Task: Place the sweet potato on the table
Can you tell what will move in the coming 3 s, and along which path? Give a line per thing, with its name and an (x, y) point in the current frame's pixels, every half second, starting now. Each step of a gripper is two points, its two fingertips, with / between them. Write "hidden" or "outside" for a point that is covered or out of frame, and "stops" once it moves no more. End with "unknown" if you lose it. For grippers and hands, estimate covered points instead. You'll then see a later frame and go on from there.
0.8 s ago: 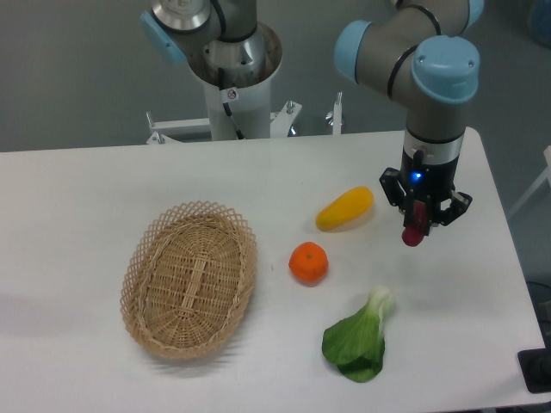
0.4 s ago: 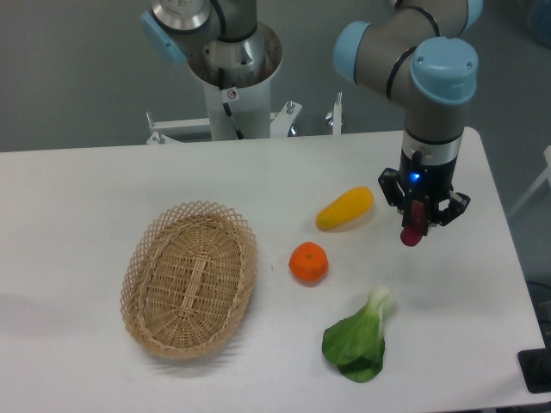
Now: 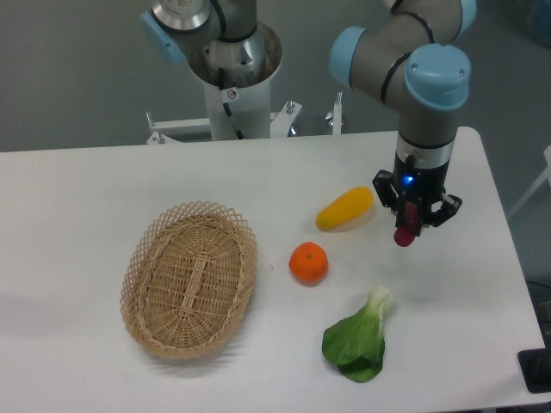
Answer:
purple sweet potato: (408, 221) (393, 225) (380, 237) (367, 250) (365, 252) (364, 254) (362, 256)
gripper: (417, 231)/(401, 224) (402, 235)/(386, 230) (383, 252)/(368, 248) (376, 259)/(360, 254) (392, 261)/(351, 250) (421, 258)/(371, 247) (491, 227)/(434, 212)

